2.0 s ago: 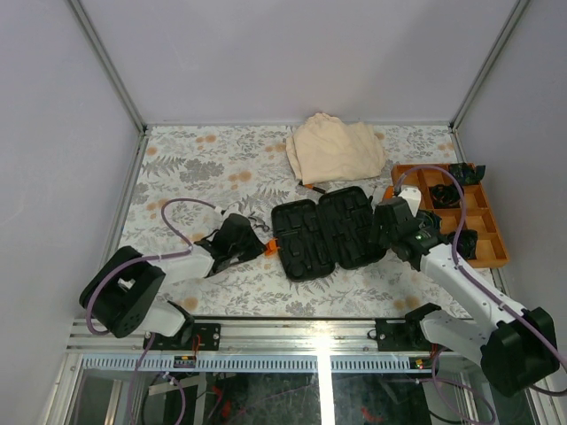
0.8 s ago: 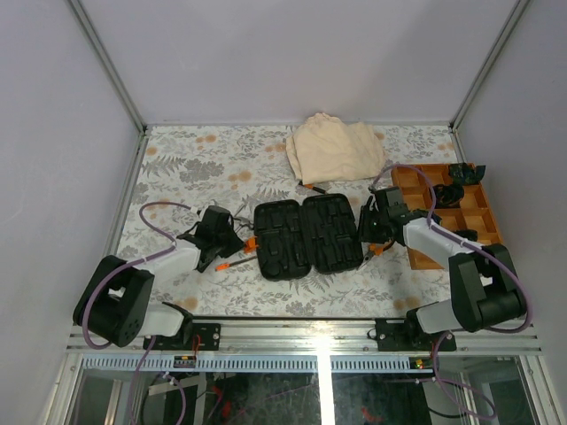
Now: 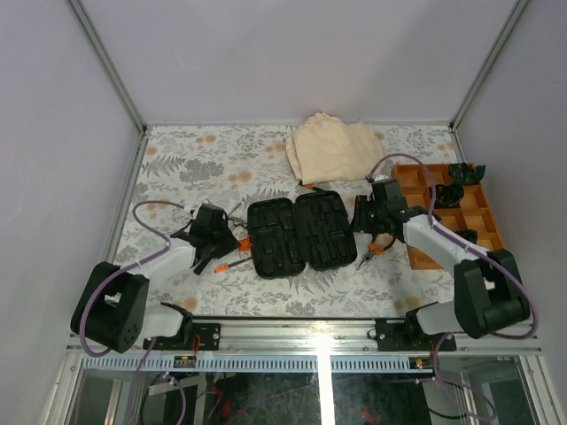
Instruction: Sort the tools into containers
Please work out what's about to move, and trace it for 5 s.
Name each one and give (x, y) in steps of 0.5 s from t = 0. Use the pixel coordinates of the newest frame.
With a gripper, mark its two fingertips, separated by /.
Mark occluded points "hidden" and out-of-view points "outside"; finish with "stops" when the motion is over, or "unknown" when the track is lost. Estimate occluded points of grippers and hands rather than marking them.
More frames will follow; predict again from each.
robot's left gripper: (232, 247)/(238, 243) (223, 235)/(233, 229) (215, 243)/(228, 236) (208, 242)/(223, 235) (207, 241)/(221, 234) (208, 243)/(223, 237) (209, 247)/(222, 241) (212, 244)/(219, 241) (216, 239)/(226, 234) (212, 231)/(225, 224) (211, 218)/(226, 212)
robot's right gripper: (351, 226)/(362, 227) (364, 216)/(379, 217) (362, 233)/(378, 235) (363, 239)/(380, 242) (362, 240)/(379, 243) (359, 239)/(378, 241) (357, 239)/(375, 241) (357, 239)/(375, 240) (368, 226)/(390, 230) (378, 226)/(400, 233) (381, 243)/(396, 248)

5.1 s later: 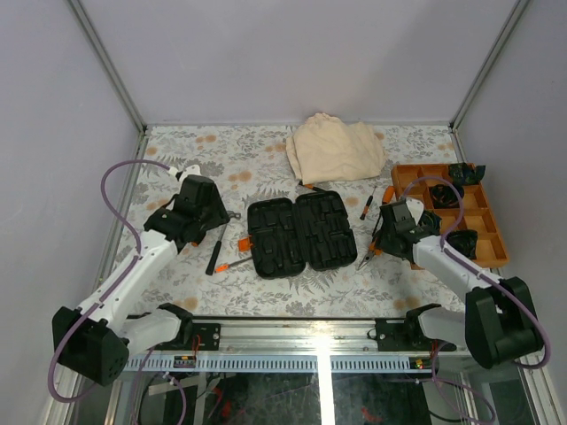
orange-handled pliers: (377, 247) (377, 247) (377, 248) (379, 250) (374, 250) (361, 249) (347, 249) (330, 253) (314, 257) (307, 254) (305, 249)
robot's left gripper: (210, 219)/(225, 214) (207, 220)/(224, 214) (206, 220)/(223, 214) (205, 220)/(224, 214) (208, 221)/(230, 215) (215, 221)/(236, 215) (224, 220)/(243, 216) (248, 225)/(267, 224) (275, 232)/(293, 233) (287, 241)/(300, 242) (293, 240)/(298, 240)
robot's right gripper: (382, 244)/(395, 249) (383, 243)/(393, 247) (385, 242)/(387, 243) (388, 243)/(389, 243) (383, 237)/(384, 237) (364, 234)/(365, 234) (348, 231)/(350, 230) (327, 236)/(329, 235) (310, 240)/(312, 239) (303, 233)/(305, 232) (303, 232)/(304, 231)

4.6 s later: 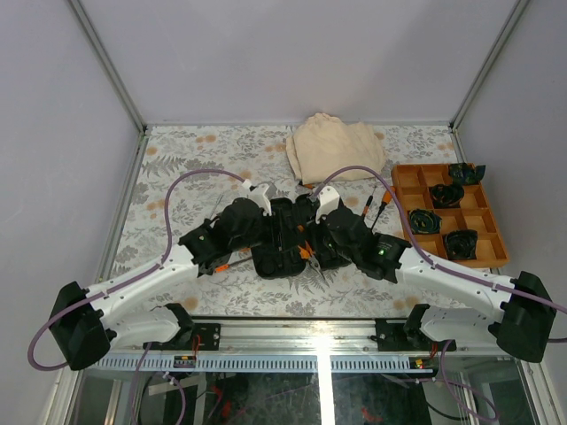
orange-handled pliers: (307, 252) (305, 249) (304, 249) (305, 249) (305, 247) (305, 246) (303, 243) (300, 244) (310, 237) (321, 233) (321, 235)
robot's left gripper: (291, 240)/(300, 241) (293, 239)/(298, 239) (293, 238)/(297, 239) (291, 238)/(296, 238) (290, 237)/(294, 237) (289, 235)/(293, 234) (290, 234)/(294, 233) (290, 233)/(294, 232) (285, 226)/(300, 225) (273, 222)/(291, 222) (267, 225)/(286, 226)
robot's right gripper: (303, 232)/(305, 231) (302, 231)/(304, 231) (300, 229)/(310, 223) (304, 242)/(318, 232) (307, 243)/(325, 235) (295, 255)/(315, 247) (292, 252)/(304, 247) (290, 253)/(300, 248) (300, 246)/(311, 242) (312, 239)/(323, 232) (312, 239)/(322, 229)

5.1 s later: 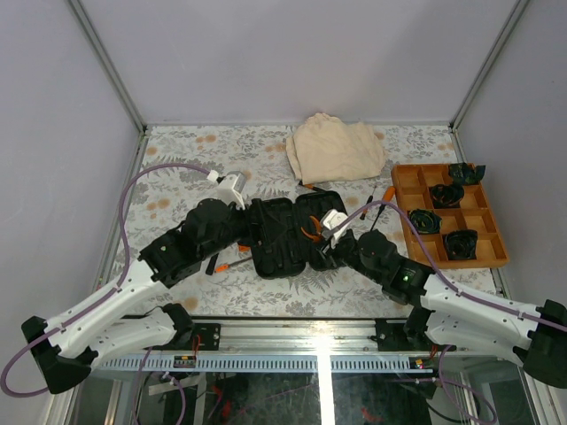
orange-handled pliers: (319, 236) (309, 245) (304, 257) (305, 260) (306, 263) (306, 265) (305, 263) (304, 261) (301, 256) (296, 245) (291, 233)
robot's left gripper: (266, 225)/(286, 226) (265, 225)/(285, 228) (268, 225)/(289, 231) (282, 238)/(300, 248) (290, 251)/(302, 259) (298, 261)/(301, 264) (297, 261)/(301, 263) (294, 258)/(298, 261) (286, 254)/(290, 256) (281, 244)/(286, 246) (276, 234)/(280, 236)
robot's right gripper: (310, 241)/(319, 230) (303, 249)/(309, 236) (304, 257)/(305, 243) (308, 261)/(306, 248) (309, 260)/(306, 248) (311, 263)/(307, 250) (310, 263)/(307, 250) (310, 263)/(305, 241) (307, 253)/(311, 227) (310, 237)/(328, 217) (309, 230)/(330, 224)

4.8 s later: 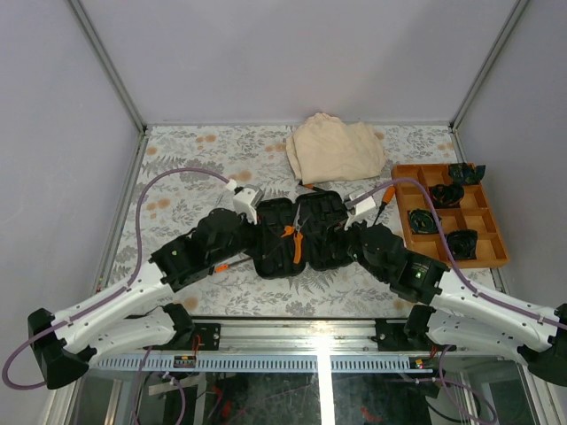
orange-handled pliers: (292, 235) (290, 230) (291, 233) (292, 235) (290, 235) (294, 236) (294, 238) (291, 239) (288, 240) (286, 239) (280, 235)
robot's left gripper: (278, 237)/(282, 238) (275, 231)/(280, 232) (277, 233)/(281, 235) (280, 235)/(284, 237) (281, 238)/(285, 240) (285, 240)/(296, 246) (289, 244)/(300, 250) (293, 245)/(299, 249) (294, 246)/(298, 249) (290, 248)/(295, 250) (282, 240)/(286, 240)
robot's right gripper: (309, 233)/(331, 223) (301, 226)/(321, 226) (295, 217)/(311, 225) (294, 214)/(303, 221) (296, 213)/(299, 215) (300, 216)/(304, 217) (292, 218)/(297, 217) (283, 222)/(287, 221) (283, 223)/(287, 222) (295, 226)/(307, 223) (287, 252)/(293, 248)

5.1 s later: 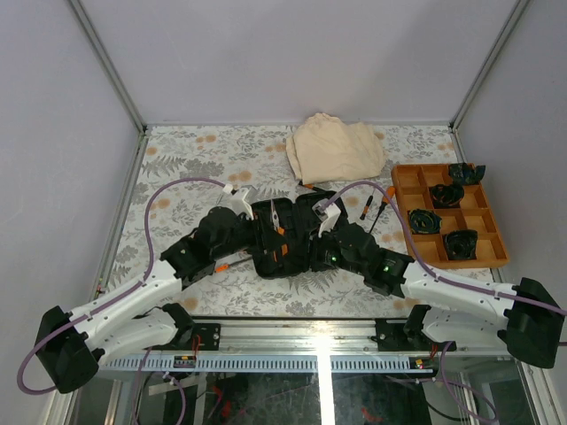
orange-handled pliers: (278, 233) (278, 235) (279, 236) (279, 236) (283, 236) (286, 235) (285, 234) (272, 236) (268, 236) stops
robot's left gripper: (283, 239)/(287, 239) (286, 244)/(289, 245) (286, 246)/(290, 247) (286, 245)/(290, 246) (281, 242)/(292, 244) (268, 234)/(283, 234) (256, 229)/(268, 229) (229, 222)/(242, 219) (231, 227)/(245, 225) stops
robot's right gripper: (284, 255)/(290, 252) (283, 254)/(289, 250) (283, 255)/(288, 251) (285, 254)/(287, 252) (288, 252)/(291, 251) (296, 252)/(299, 252) (293, 246)/(296, 246) (280, 246)/(283, 245) (276, 246)/(280, 245) (274, 242)/(277, 242) (273, 242)/(276, 242)

